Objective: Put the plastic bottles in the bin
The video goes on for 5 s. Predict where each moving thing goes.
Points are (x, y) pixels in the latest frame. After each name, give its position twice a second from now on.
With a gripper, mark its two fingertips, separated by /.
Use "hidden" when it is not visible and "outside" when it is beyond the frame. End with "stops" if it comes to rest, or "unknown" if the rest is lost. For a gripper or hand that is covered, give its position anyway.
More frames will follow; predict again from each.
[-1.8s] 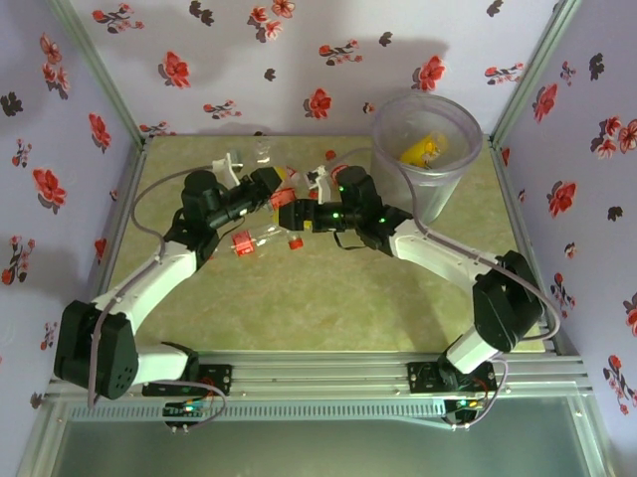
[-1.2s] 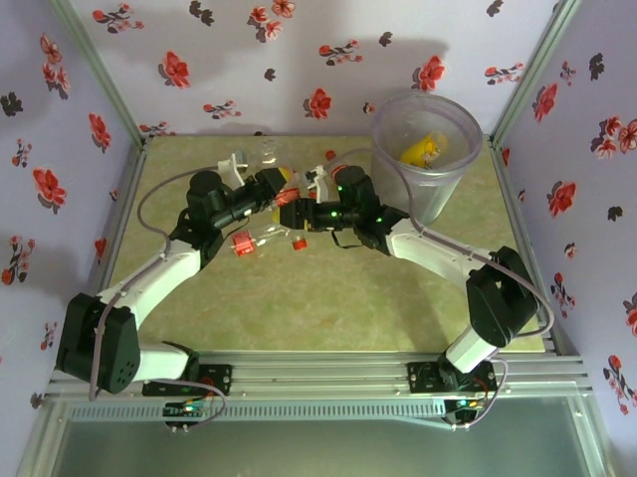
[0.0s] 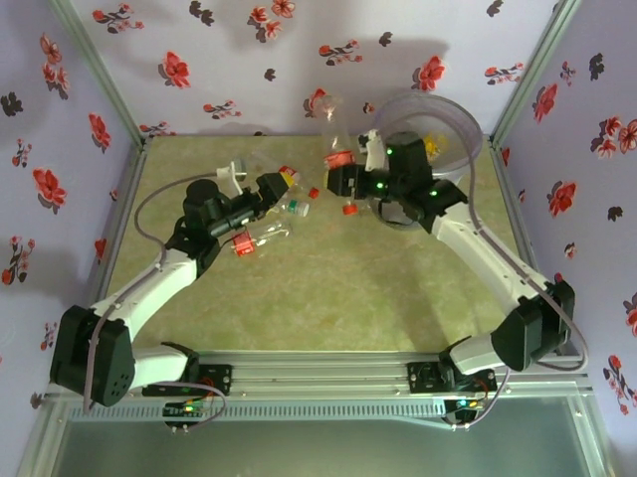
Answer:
clear cola bottle with red label: (338, 154) (383, 124) (416, 103) (408, 120) (410, 135) (418, 144) stops
robot's left gripper: (281, 193)/(292, 179) (281, 207)/(293, 193) (273, 219)/(287, 203) (263, 219)/(275, 203) (262, 219)/(274, 202) (263, 220)/(275, 203) (246, 224)/(266, 209) (226, 221)/(261, 223) (254, 213)/(279, 230) (259, 223)/(278, 239) (262, 229)/(274, 239)
robot's right gripper: (326, 179)/(341, 179) (399, 127)/(419, 125) (405, 127)/(425, 126) (398, 144)/(416, 143) (393, 156)/(414, 156) (404, 135)/(435, 135) (406, 136)/(431, 136) (416, 122)/(449, 123) (421, 180)/(454, 182) (418, 199)/(450, 202) (418, 200)/(449, 204)

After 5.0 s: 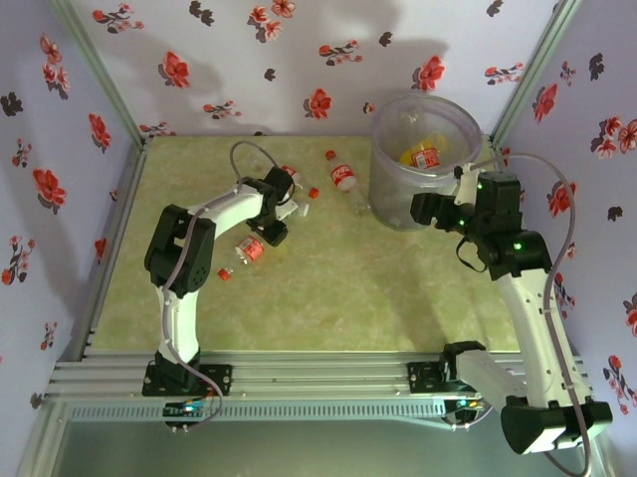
clear cola bottle with red label: (253, 246) (255, 237) (258, 225) (267, 208) (278, 208) (282, 207) (285, 206) (323, 170) (370, 125) (435, 99) (443, 112)
robot's left gripper: (262, 229)/(274, 239) (262, 224)/(273, 232) (264, 202)/(277, 206) (265, 189)/(276, 187) (277, 186)/(286, 182) (279, 184)/(288, 180) (271, 185)/(295, 173) (270, 188)/(293, 176) (269, 198)/(292, 187) (269, 203)/(291, 191) (260, 201)/(283, 188)
robot's right gripper: (418, 200)/(449, 204) (418, 197)/(448, 201) (340, 207)/(368, 202) (287, 220)/(313, 216) (273, 216)/(294, 216) (273, 218)/(286, 218) (273, 218)/(286, 218) (297, 207)/(311, 207) (346, 145)/(365, 141) (432, 105)/(454, 104) (434, 126)/(455, 125)

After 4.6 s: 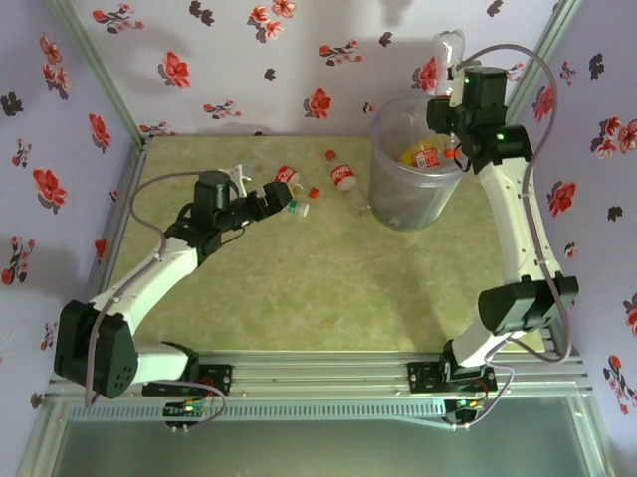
clear cola bottle with red label: (449, 94) (441, 116) (441, 134) (441, 138) (436, 154) stops
robot's left gripper: (268, 203)/(290, 191) (257, 201)/(280, 188) (251, 201)/(273, 188) (250, 205)/(272, 191) (248, 207)/(270, 193) (249, 208)/(271, 194) (243, 213)/(268, 196) (242, 209)/(267, 187) (251, 213)/(272, 189) (261, 212)/(276, 188) (264, 217)/(275, 197)
robot's right gripper: (436, 108)/(458, 107) (433, 129)/(453, 128) (423, 143)/(455, 142) (433, 114)/(459, 115) (432, 143)/(449, 144) (430, 126)/(457, 128) (428, 129)/(454, 131) (419, 140)/(453, 146) (419, 178)/(451, 186) (415, 199)/(444, 209) (415, 202)/(444, 211)

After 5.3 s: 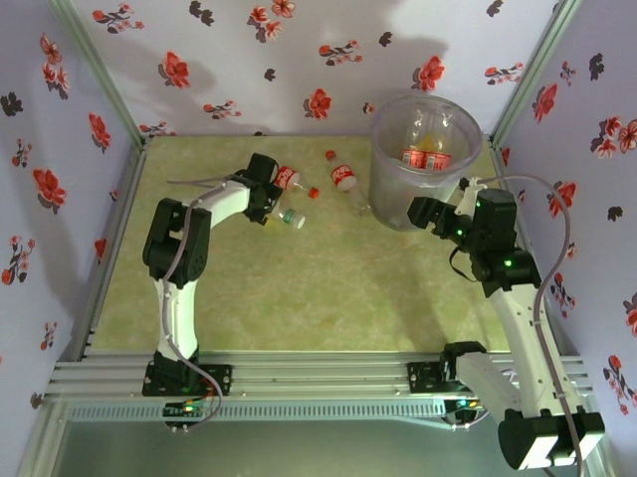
clear bottle with green label: (277, 210) (268, 219) (274, 213) (296, 214) (301, 214) (301, 213) (304, 213) (322, 194) (371, 136) (418, 104) (412, 125)
robot's left gripper: (265, 216)/(274, 198) (255, 222)/(265, 206) (263, 207)/(275, 195) (294, 205)/(302, 196) (297, 205)/(305, 197) (297, 206)/(305, 197) (293, 209)/(308, 194) (276, 208)/(291, 191) (262, 221)/(277, 203) (250, 221)/(267, 204) (247, 223)/(265, 206)
robot's right gripper: (415, 203)/(444, 212) (416, 202)/(446, 211) (361, 205)/(389, 205) (306, 226)/(329, 225) (291, 236)/(309, 237) (293, 237)/(302, 237) (294, 236)/(304, 236) (315, 228)/(327, 226) (368, 156)/(384, 153) (413, 123)/(429, 122) (408, 142)/(423, 141)

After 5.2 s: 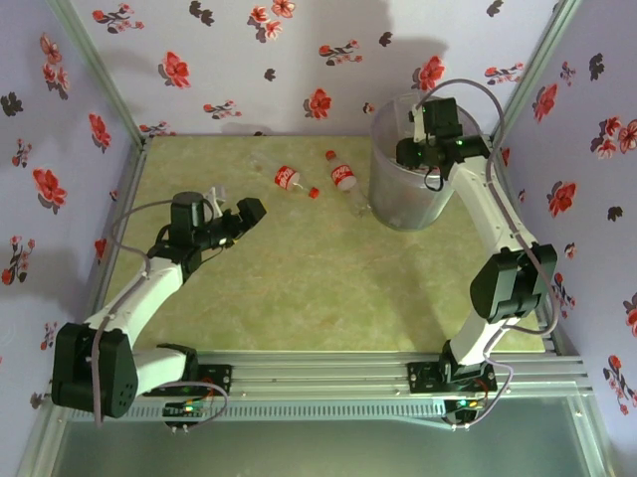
clear bottle with green label: (409, 134) (408, 145) (407, 156) (406, 162) stops
clear cola bottle with red label: (285, 176) (285, 176) (285, 176) (285, 176) (285, 176) (285, 176) (285, 176) (277, 181) (270, 186) (261, 185) (268, 202)
robot's left gripper: (247, 225)/(265, 208) (248, 221)/(267, 204) (247, 221)/(266, 204) (248, 222)/(266, 205) (238, 201)/(261, 180) (238, 183)/(262, 162) (246, 170)/(270, 151) (254, 181)/(274, 166) (257, 180)/(267, 172) (249, 173)/(258, 165) (262, 189)/(269, 182)
robot's right gripper: (404, 154)/(418, 153) (406, 141)/(432, 141) (407, 139)/(423, 139) (405, 149)/(420, 150) (409, 131)/(430, 131) (400, 154)/(433, 151) (406, 171)/(440, 166) (410, 175)/(445, 170) (412, 178)/(447, 173) (400, 186)/(433, 182) (321, 211)/(349, 205)

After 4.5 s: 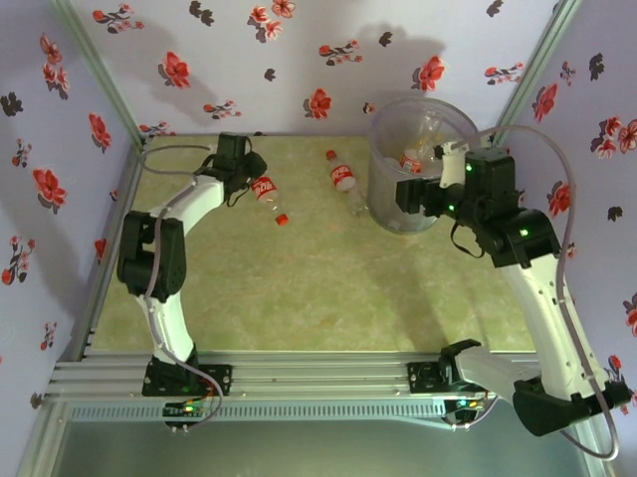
clear cola bottle with red label: (261, 185) (268, 202) (279, 209) (289, 211) (301, 195) (346, 151) (436, 99) (467, 94) (452, 115) (447, 124) (447, 142)
robot's left gripper: (249, 173)/(258, 165) (262, 189)/(269, 182) (281, 192)/(286, 187) (288, 188)/(293, 183) (285, 191)/(297, 179) (265, 195)/(277, 182) (258, 205)/(274, 191) (257, 206)/(272, 193) stops
robot's right gripper: (401, 186)/(434, 181) (322, 211)/(350, 204) (285, 225)/(311, 224) (281, 228)/(299, 228) (286, 226)/(300, 226) (327, 173)/(343, 170) (435, 114)/(457, 114) (451, 108)/(472, 110) (439, 132)/(457, 134) (432, 140)/(457, 142) (444, 112)/(473, 113)

